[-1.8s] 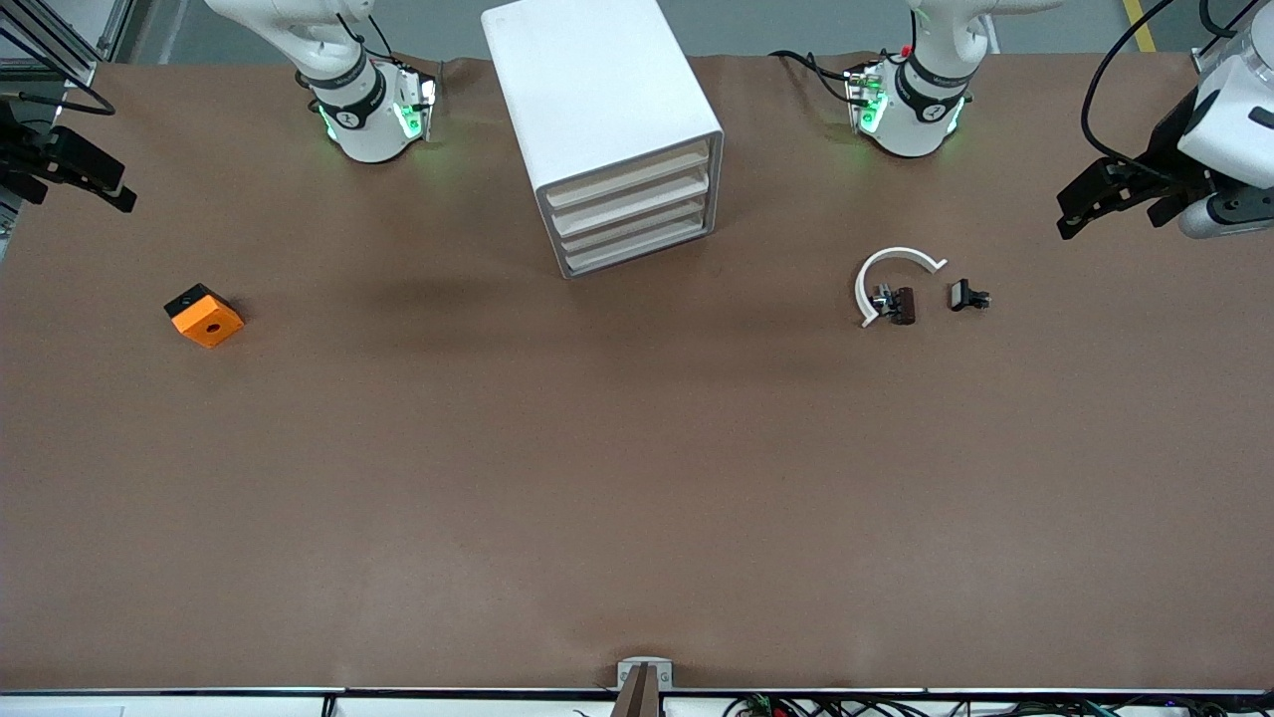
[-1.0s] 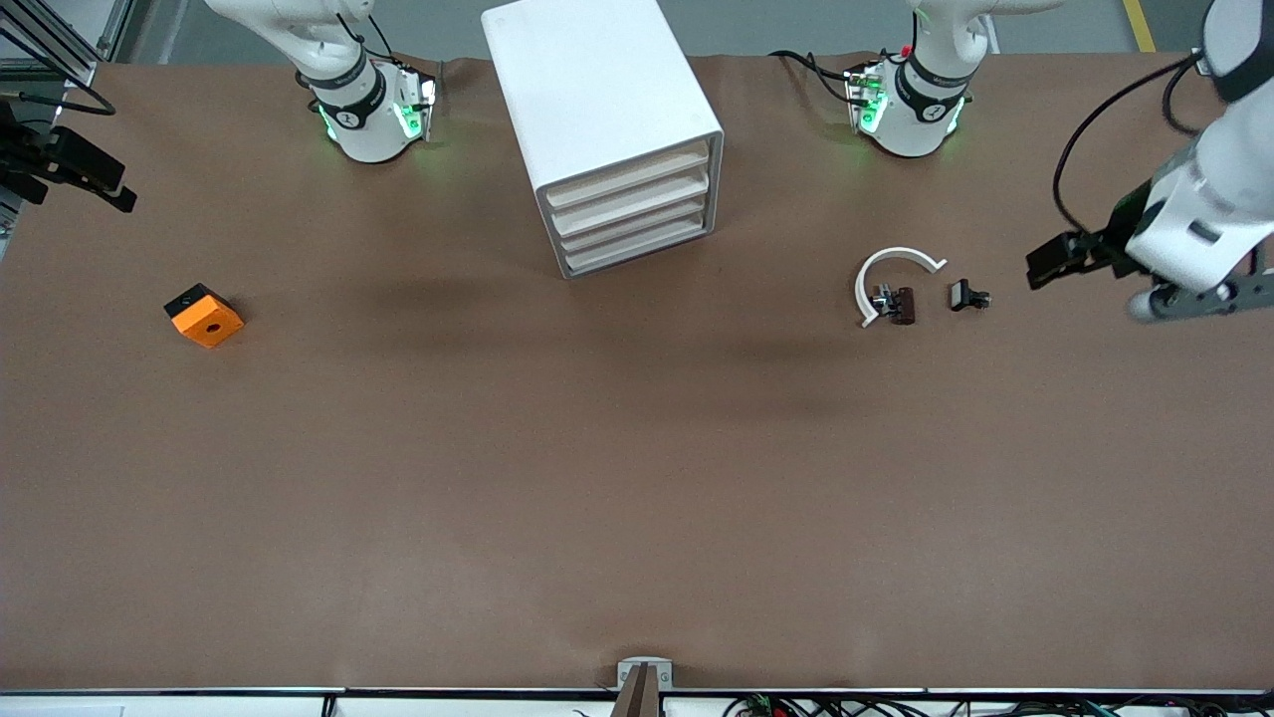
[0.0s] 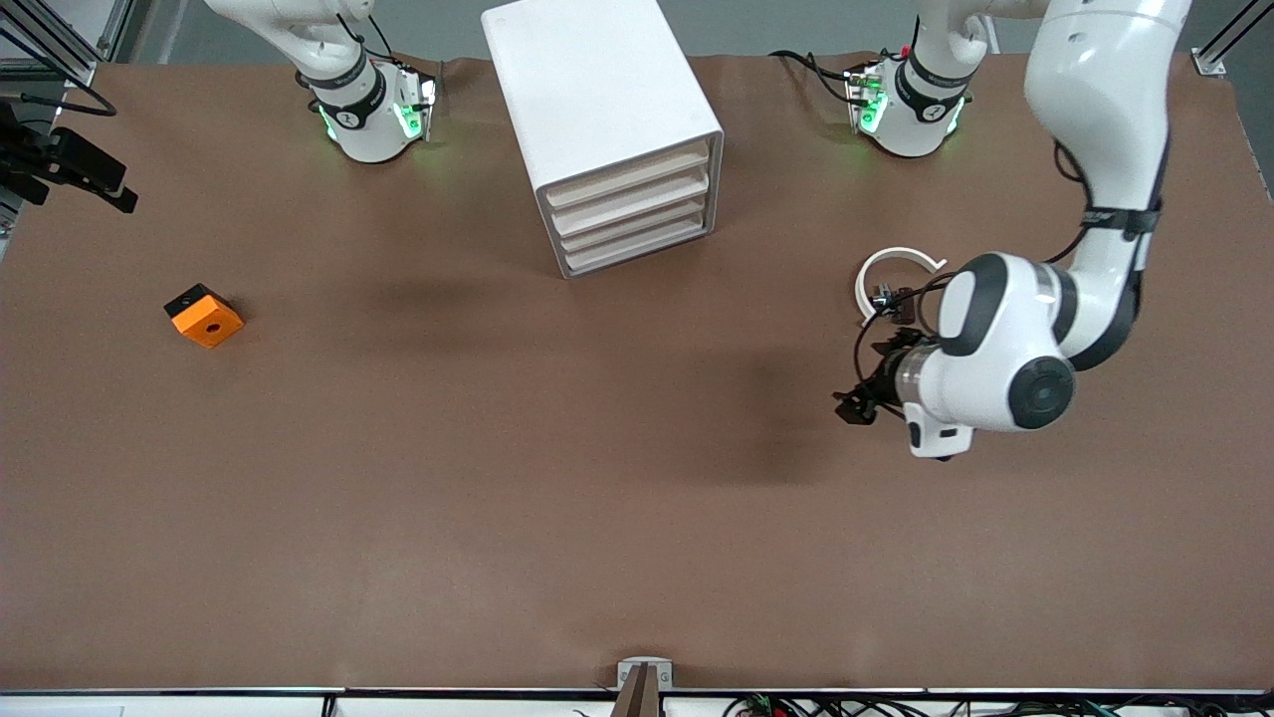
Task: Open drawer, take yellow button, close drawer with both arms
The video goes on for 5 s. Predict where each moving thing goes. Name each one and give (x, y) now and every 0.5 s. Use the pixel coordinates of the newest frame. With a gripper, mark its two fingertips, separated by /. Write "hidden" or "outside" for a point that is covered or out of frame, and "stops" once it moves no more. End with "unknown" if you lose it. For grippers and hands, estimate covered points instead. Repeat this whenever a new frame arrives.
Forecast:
white top drawer: (607, 108) (607, 108) (607, 108) (607, 108) (607, 108) (607, 108) (607, 108) (608, 109) (615, 125) (637, 182) (642, 201)
robot's left gripper: (841, 393)/(876, 347) (761, 394)/(766, 340) (703, 337)/(706, 285) (668, 276)/(667, 231) (652, 238)/(645, 207) (641, 208)/(636, 184) (630, 182)/(626, 163) (626, 170)/(625, 165) (635, 186)/(634, 181) (660, 236)/(659, 232) (674, 275)/(670, 259)
robot's right gripper: (49, 198)/(132, 206) (50, 199)/(133, 206) (92, 221)/(173, 224) (158, 263)/(237, 259) (212, 284)/(288, 285) (271, 269)/(346, 277) (384, 213)/(448, 245) (419, 194)/(473, 238) (430, 205)/(484, 249) (490, 192)/(536, 241) (584, 180)/(619, 232)

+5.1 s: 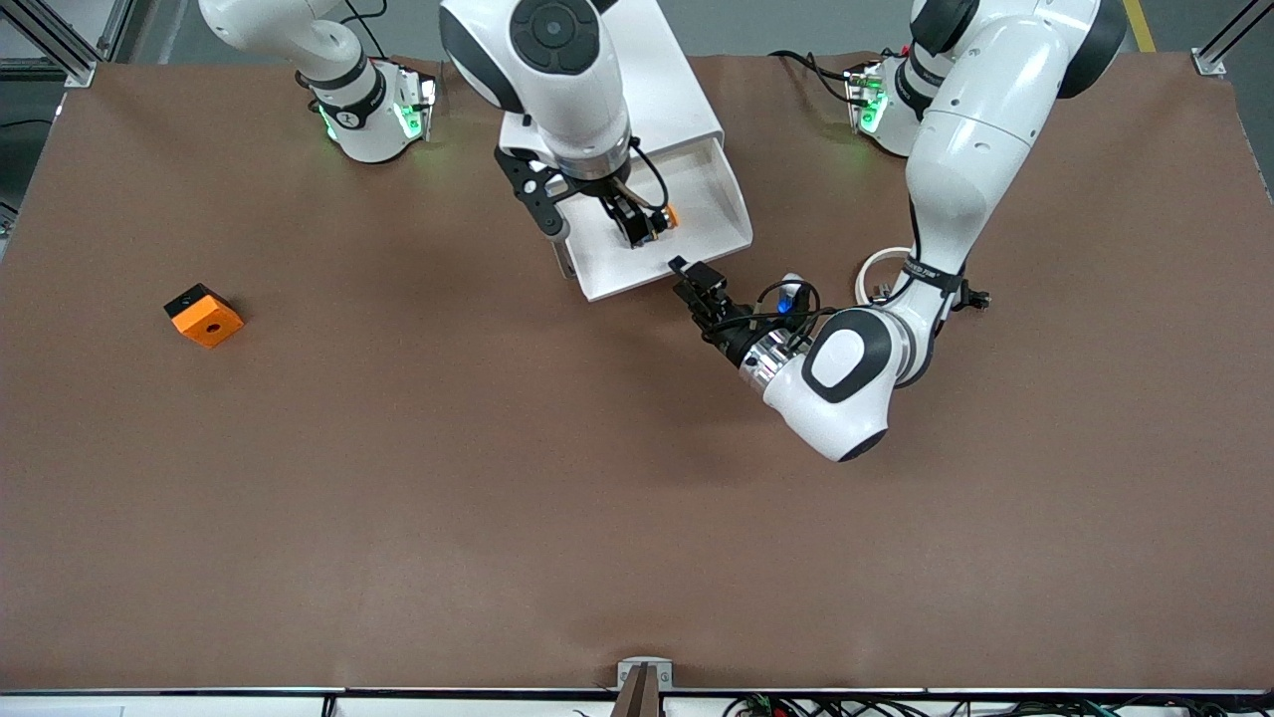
white top drawer: (643, 203) (643, 203) (643, 203) (643, 203) (643, 203) (643, 203) (643, 203) (642, 200) (630, 176) (615, 133) (607, 108)
yellow button with black body: (651, 223) (651, 223) (651, 223) (651, 223) (645, 224) (592, 217) (396, 195) (228, 268) (211, 351) (239, 385) (253, 395)
robot's left gripper: (675, 280)/(671, 259) (699, 320)/(692, 281) (745, 363)/(745, 313) (804, 403)/(818, 346) (837, 423)/(860, 367) (818, 407)/(858, 359) (760, 370)/(811, 340) (696, 317)/(749, 295) (659, 252)/(714, 235) (634, 211)/(687, 197) (626, 198)/(679, 183)
robot's right gripper: (594, 181)/(629, 233) (608, 199)/(643, 247) (611, 203)/(646, 249) (625, 214)/(647, 244) (630, 224)/(646, 244) (565, 218)/(584, 240) (375, 209)/(405, 223) (202, 294)/(230, 298) (195, 367)/(223, 368) (223, 400)/(247, 401) (238, 407)/(262, 408)

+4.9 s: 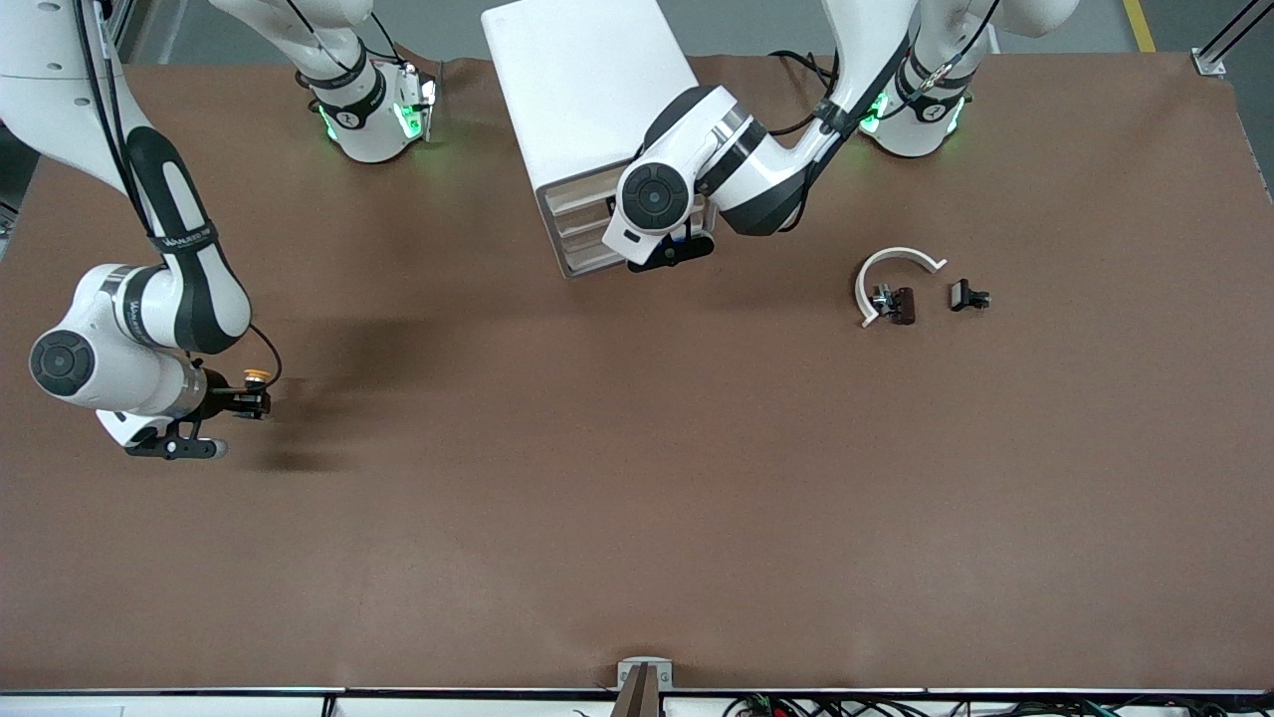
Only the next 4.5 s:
robot's left gripper: (627, 198)/(679, 183) (635, 221)/(688, 204) (753, 346)/(809, 317) (894, 388)/(952, 350) (1023, 351)/(1098, 320) (1093, 268)/(1177, 246) (1093, 214)/(1179, 199) (1082, 207)/(1169, 194) (1072, 204)/(1159, 193) (1072, 200)/(1159, 189)
robot's right gripper: (237, 407)/(261, 408) (238, 409)/(261, 410) (234, 410)/(266, 411) (212, 406)/(265, 408) (211, 381)/(269, 385) (157, 308)/(227, 315) (117, 250)/(193, 257) (62, 206)/(146, 215) (40, 194)/(126, 204) (35, 195)/(122, 205)

